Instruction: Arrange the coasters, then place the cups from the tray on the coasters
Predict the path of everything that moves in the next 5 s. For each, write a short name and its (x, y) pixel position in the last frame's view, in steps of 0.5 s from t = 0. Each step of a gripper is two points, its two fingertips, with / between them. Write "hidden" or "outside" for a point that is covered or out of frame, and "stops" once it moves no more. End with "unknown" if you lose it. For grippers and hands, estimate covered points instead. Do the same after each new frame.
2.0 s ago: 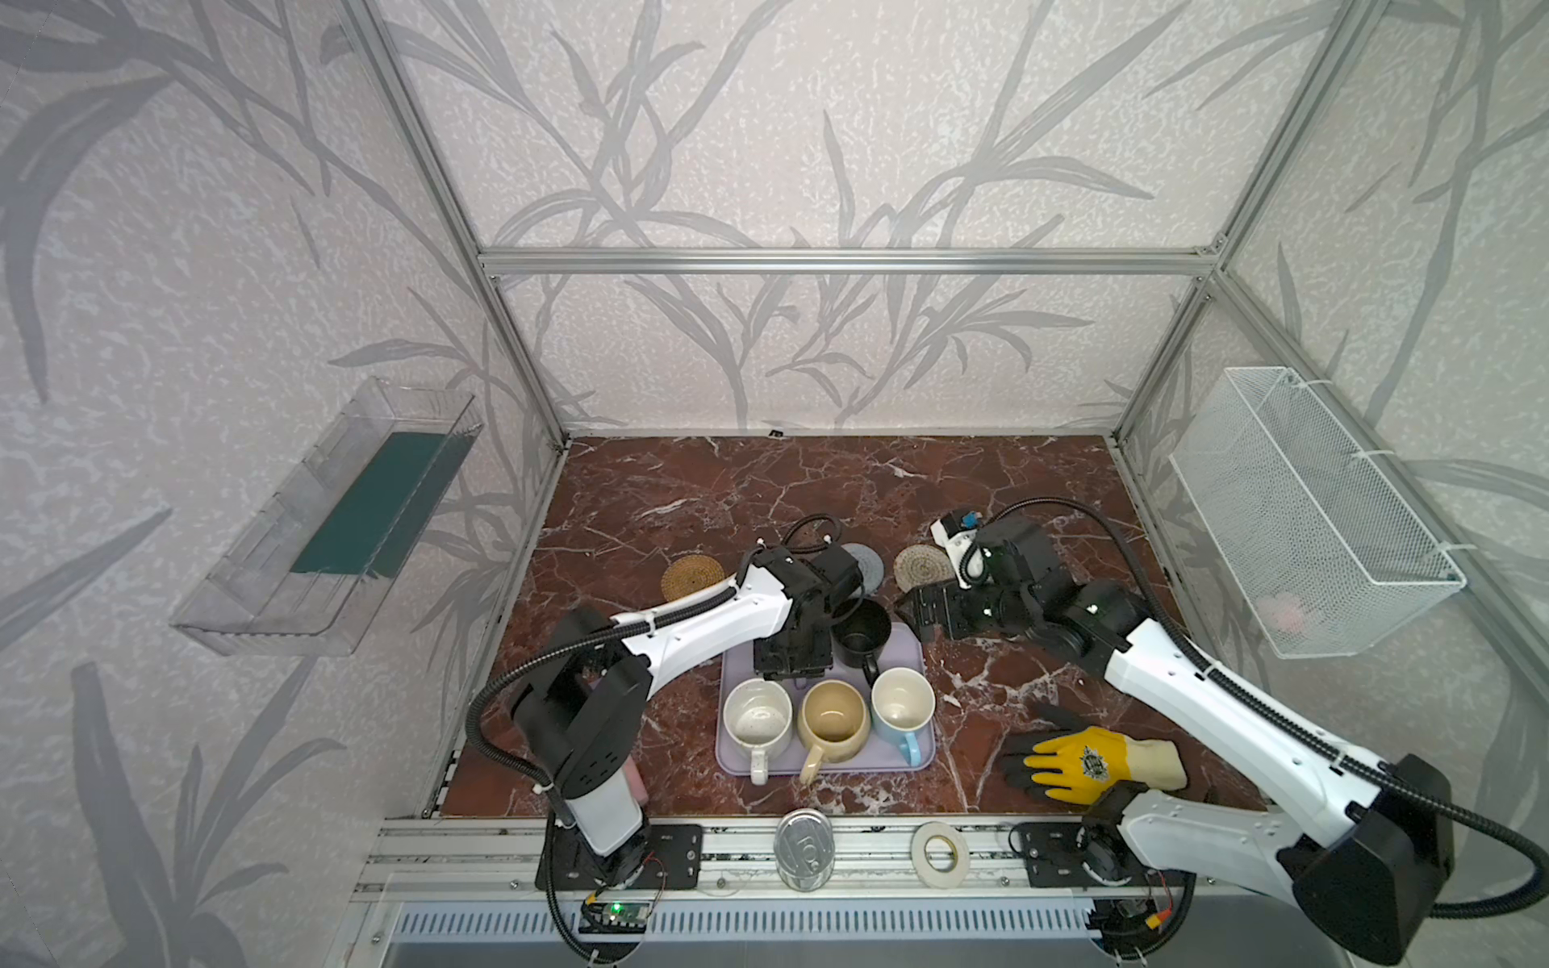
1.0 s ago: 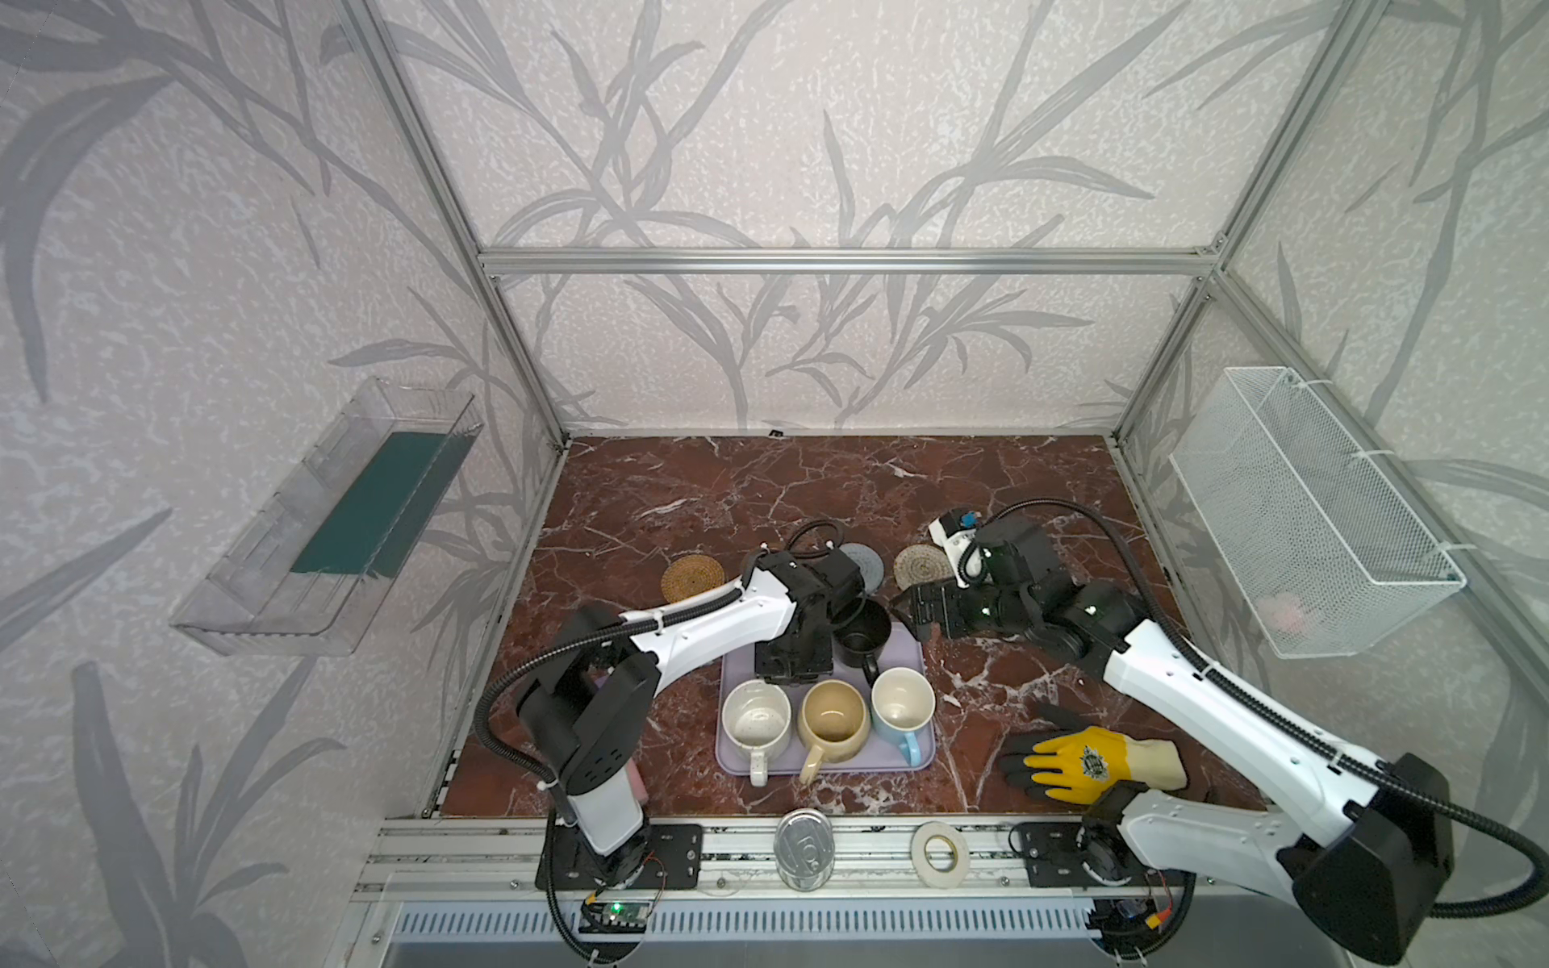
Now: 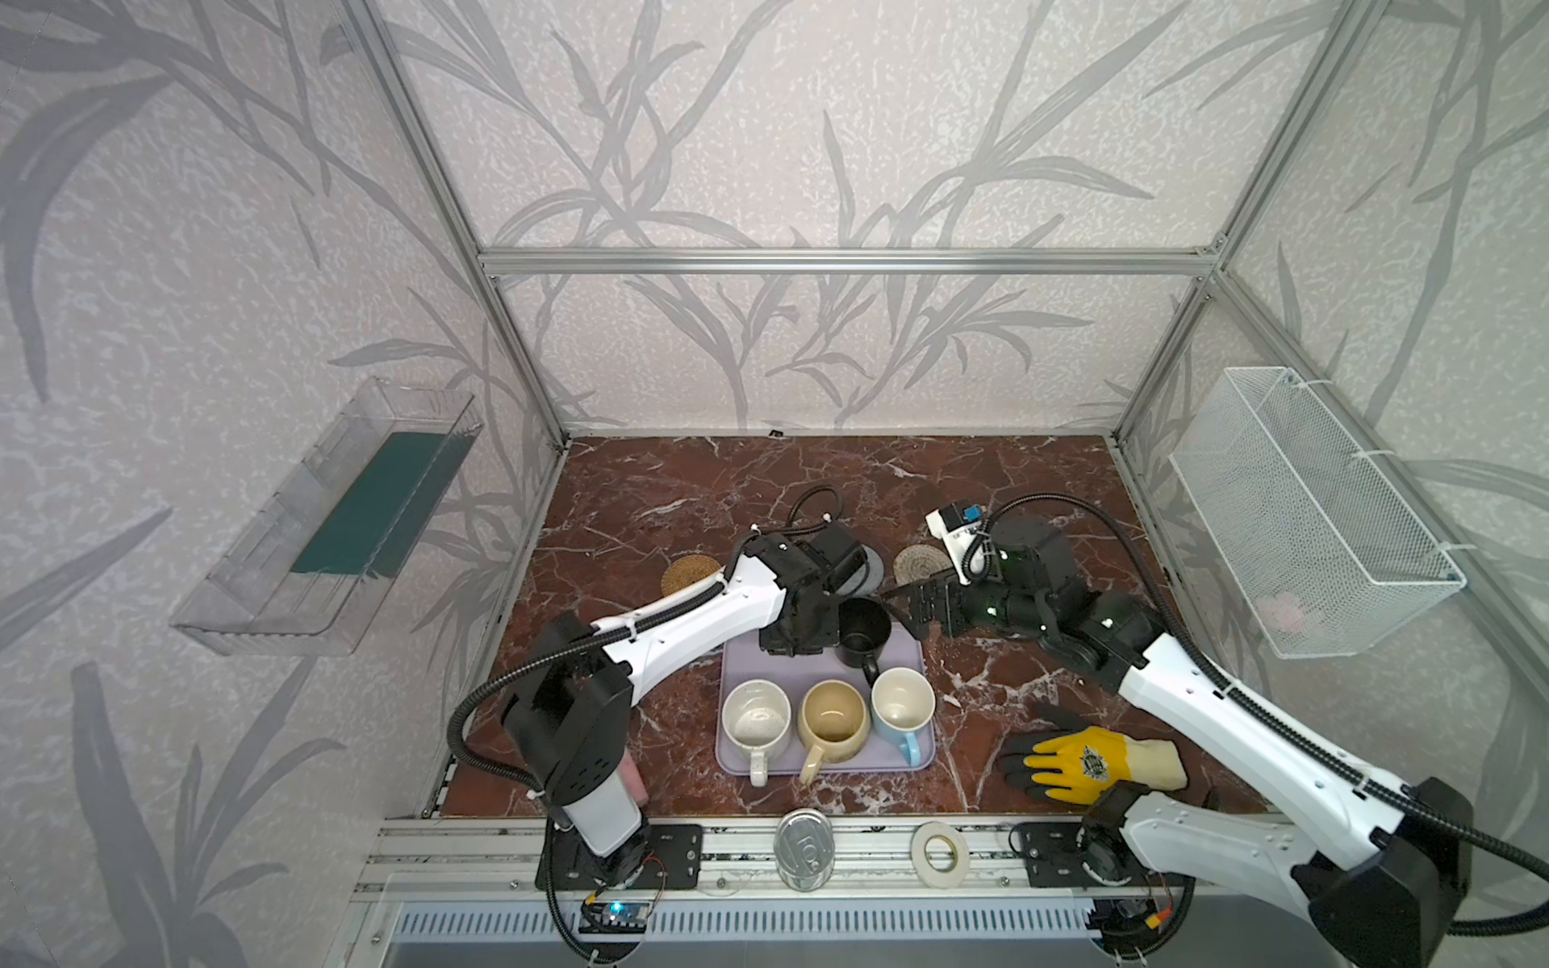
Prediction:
robot's left gripper: (799, 645)/(808, 644) (791, 621)/(800, 621) (765, 592)/(774, 592) (712, 564)/(721, 563) (689, 571)/(698, 570) (688, 582)/(696, 581) (685, 588)/(693, 587) (685, 590)/(694, 589) (682, 597)/(697, 594) (680, 600)/(700, 597) (671, 600)/(710, 592)
robot's right gripper: (881, 600)/(927, 582) (875, 599)/(921, 580) (844, 614)/(886, 587) (798, 601)/(841, 572) (779, 586)/(826, 564) (779, 588)/(827, 566) (778, 591)/(825, 568) (779, 593)/(826, 570) (781, 597)/(828, 575) stops

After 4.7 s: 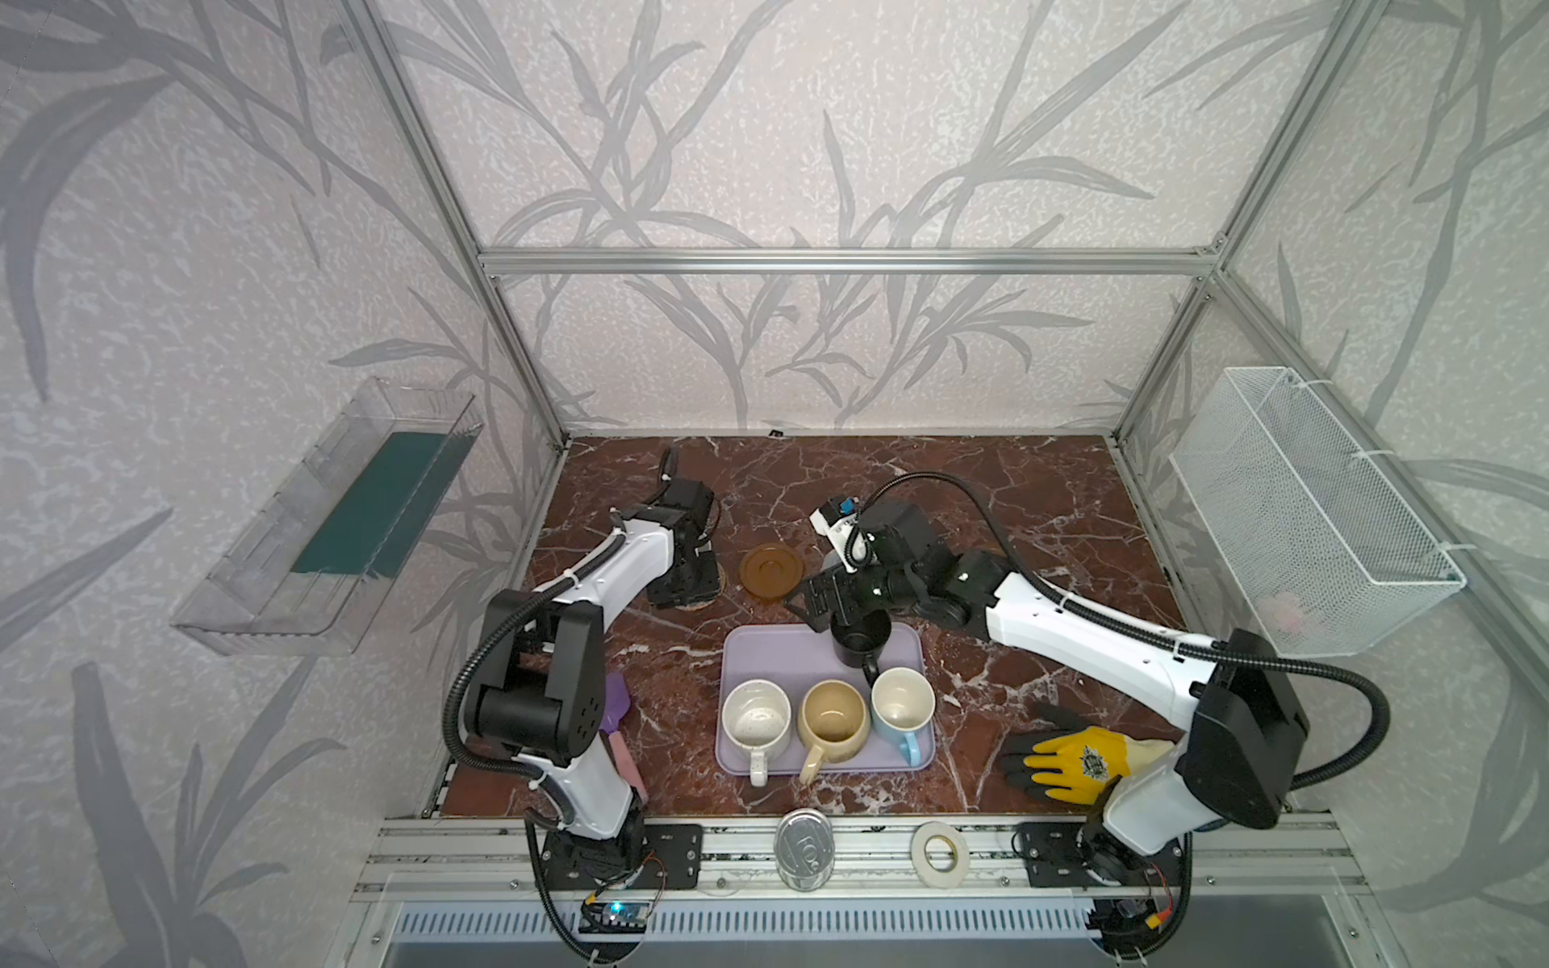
robot's left gripper: (676, 601)/(705, 595) (666, 598)/(715, 587) (660, 597)/(716, 585) (652, 567)/(714, 551) (693, 549)/(746, 525) (748, 587)/(790, 561) (761, 610)/(804, 585) stops
robot's right gripper: (784, 603)/(830, 580) (785, 603)/(831, 579) (787, 604)/(834, 580) (802, 602)/(852, 575) (840, 619)/(893, 591) (854, 644)/(908, 619) (853, 667)/(904, 641) (856, 668)/(895, 646) (860, 662)/(887, 648) stops

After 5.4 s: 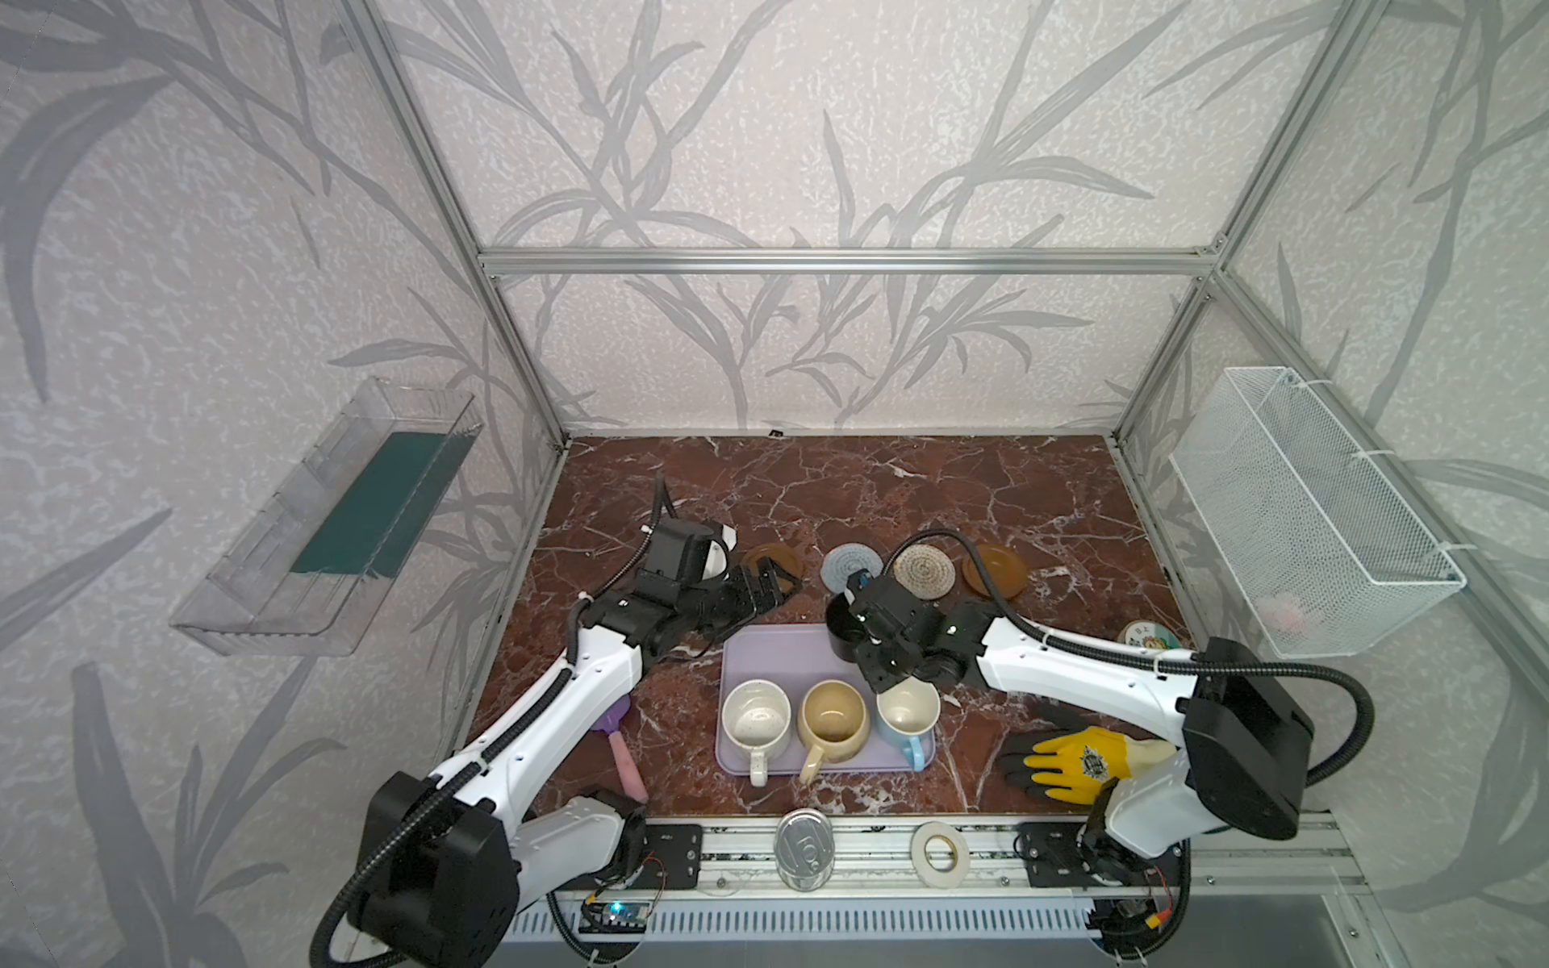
black mug: (854, 627) (854, 617) (855, 603) (833, 570) (799, 552) (780, 544) (769, 542) stops
robot's left gripper: (757, 613)/(800, 585) (757, 613)/(800, 585) (757, 592)/(799, 563) (739, 560)/(782, 528) (702, 556)/(746, 521) (687, 557)/(727, 520) (684, 578)/(723, 538) stops
robot's right gripper: (867, 658)/(876, 653) (870, 650)/(879, 645) (870, 639)/(880, 633) (843, 605)/(853, 601) (807, 585)/(817, 581) (789, 570)/(799, 567) (770, 563)/(780, 560) (769, 564)/(779, 562) (768, 572)/(777, 570) (763, 576)/(776, 574) (745, 585)/(775, 580)

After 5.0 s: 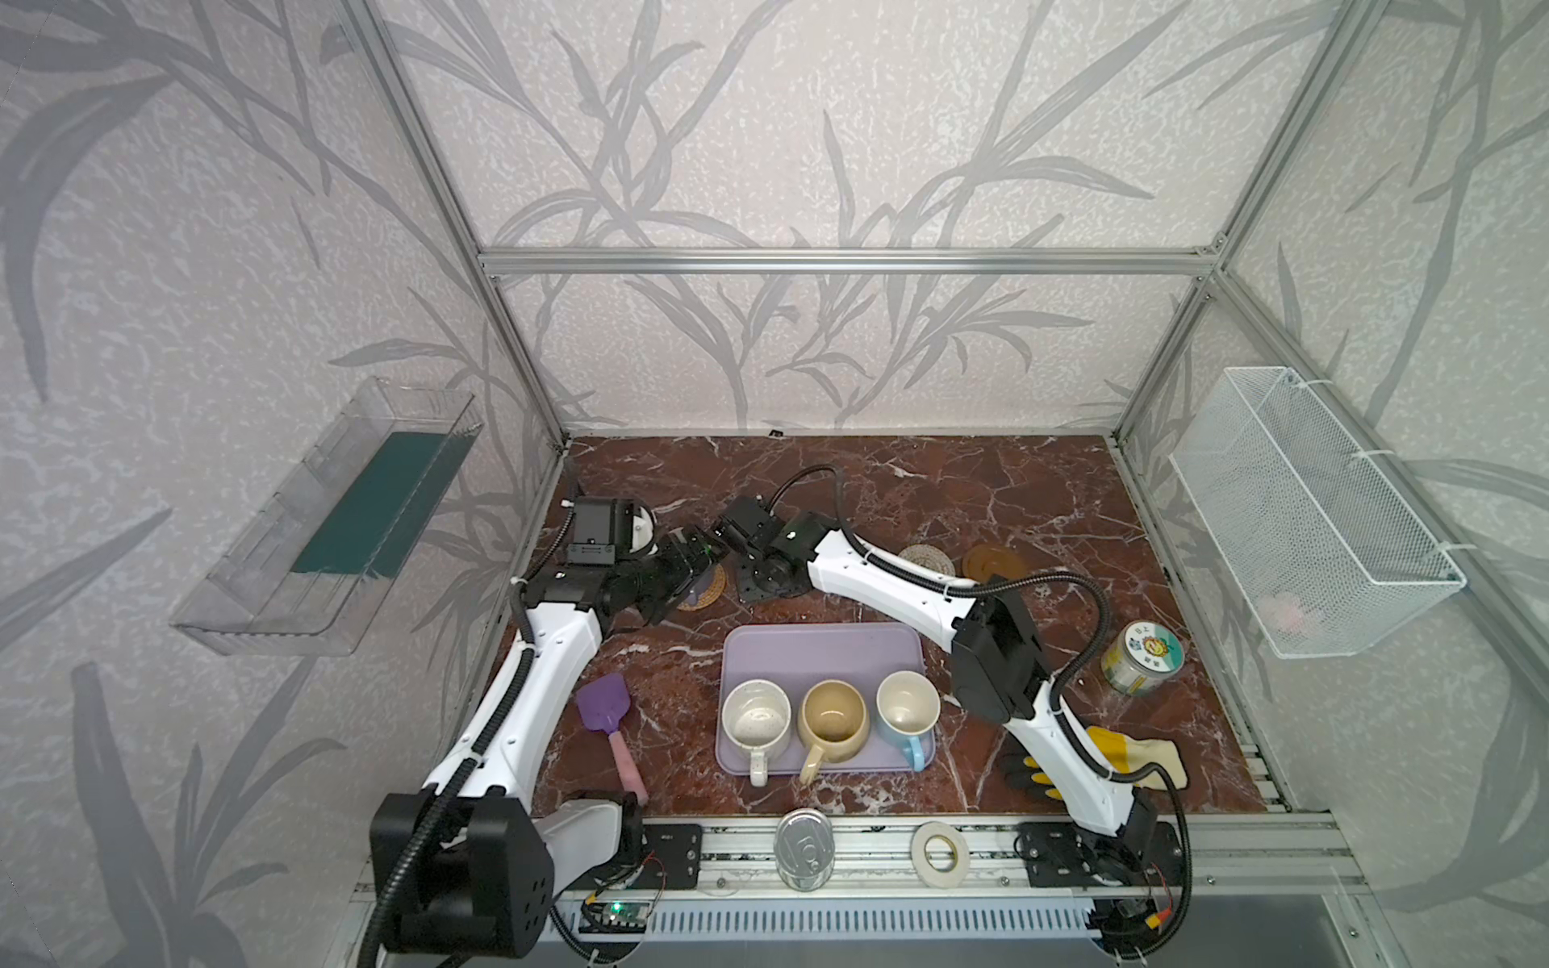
robot's left gripper: (688, 590)/(725, 550) (680, 613)/(723, 570) (680, 651)/(738, 620) (682, 700)/(749, 680) (702, 735)/(768, 733) (716, 753)/(775, 758) (734, 763)/(763, 766) (739, 763)/(755, 764) (743, 761)/(754, 762) (733, 744)/(745, 745) (730, 701)/(742, 701)
robot's right gripper: (745, 585)/(775, 580) (744, 596)/(796, 583) (761, 589)/(820, 567) (780, 603)/(836, 576) (795, 624)/(850, 596) (795, 631)/(846, 595) (803, 644)/(853, 608) (806, 645)/(857, 612) (812, 649)/(863, 618) (817, 638)/(871, 609) (828, 631)/(883, 600)

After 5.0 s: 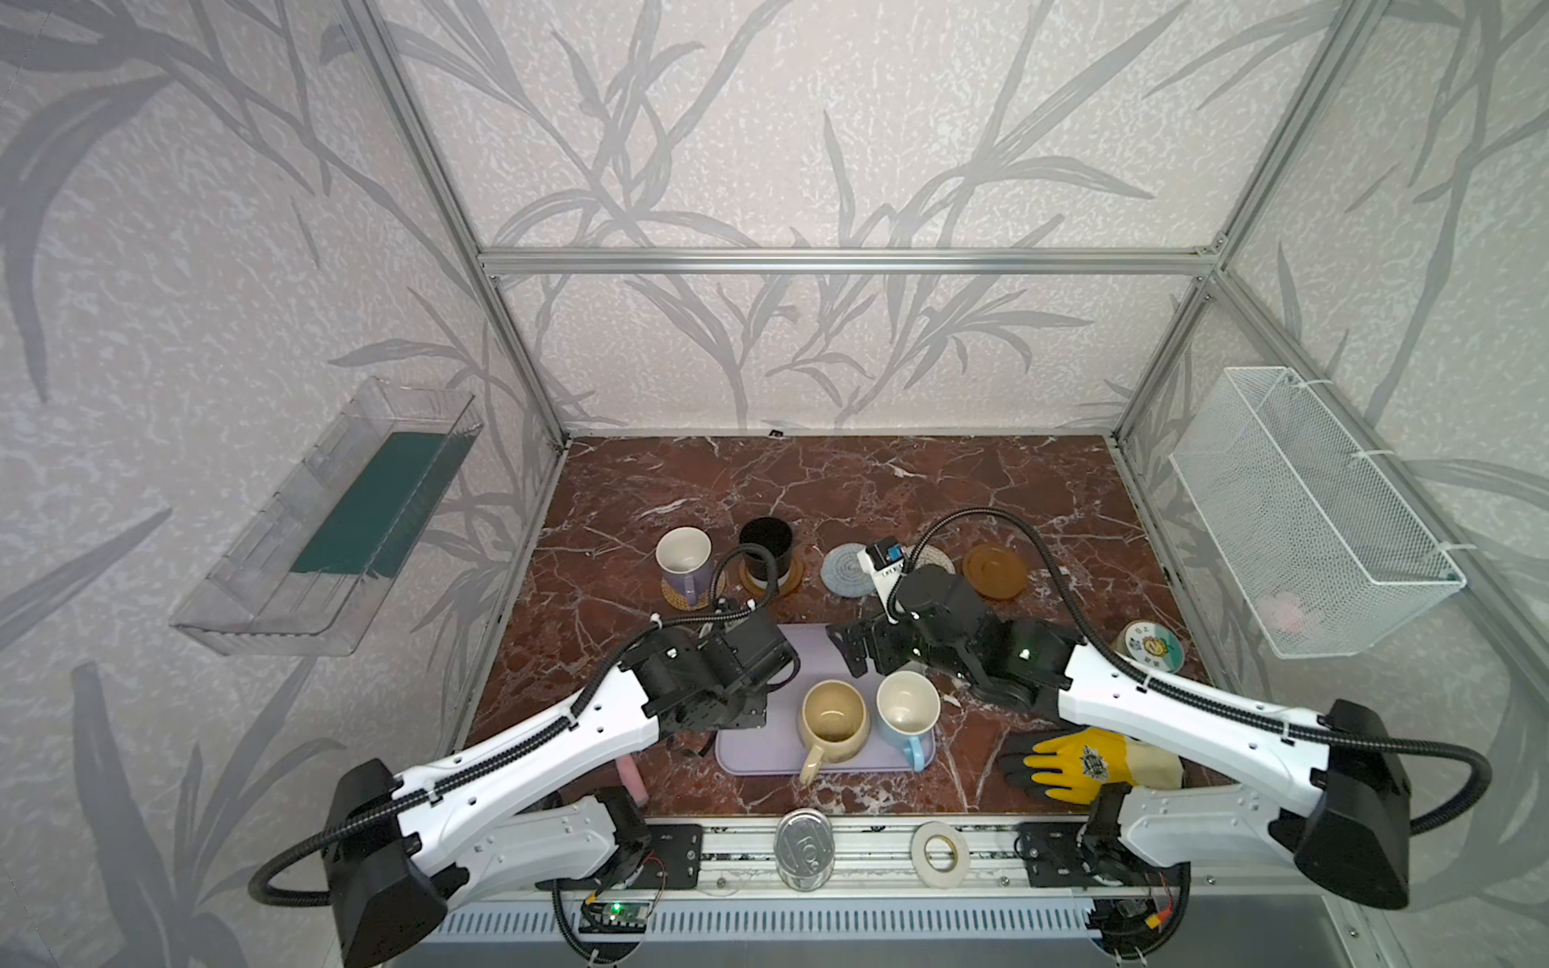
robot's left gripper: (730, 701)/(742, 701) (748, 638)/(760, 639) (782, 592)/(793, 593) (822, 574)/(833, 574) (842, 567)/(852, 567) (842, 575)/(852, 574) (845, 573)/(855, 573) (849, 577)/(858, 577) (849, 580)/(859, 580) (850, 585)/(863, 584) (831, 589)/(889, 584)
robot's right gripper: (828, 631)/(883, 600) (846, 600)/(901, 580) (880, 570)/(933, 555) (889, 572)/(942, 559) (893, 582)/(946, 571) (895, 588)/(948, 578) (896, 591)/(949, 582) stops

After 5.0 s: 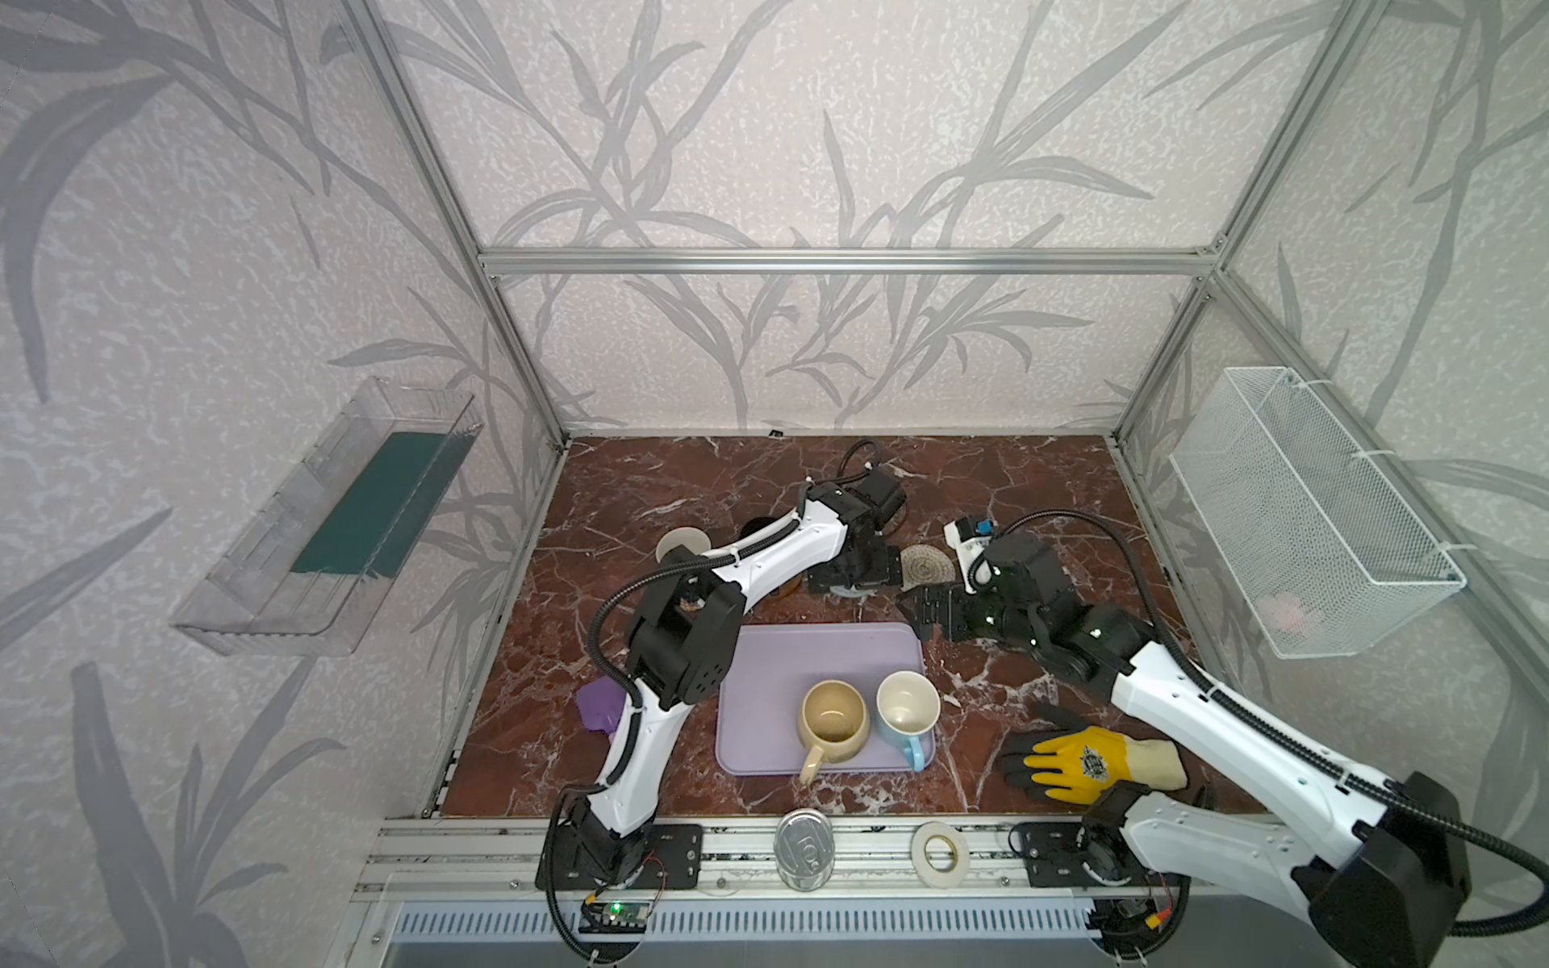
robot's left gripper: (831, 589)/(889, 584) (832, 567)/(892, 561) (785, 506)/(849, 497) (742, 554)/(804, 542) (731, 604)/(790, 588) (726, 634)/(784, 613) (721, 657)/(777, 634) (714, 656)/(771, 633) (699, 656)/(755, 630) stops
robot's right gripper: (898, 601)/(950, 593) (898, 609)/(952, 602) (837, 693)/(893, 655) (819, 754)/(860, 713) (816, 780)/(847, 744) (813, 779)/(839, 751) (820, 767)/(849, 739) (818, 747)/(856, 716) (820, 739)/(854, 711) (830, 734)/(857, 712) (802, 741)/(848, 706)

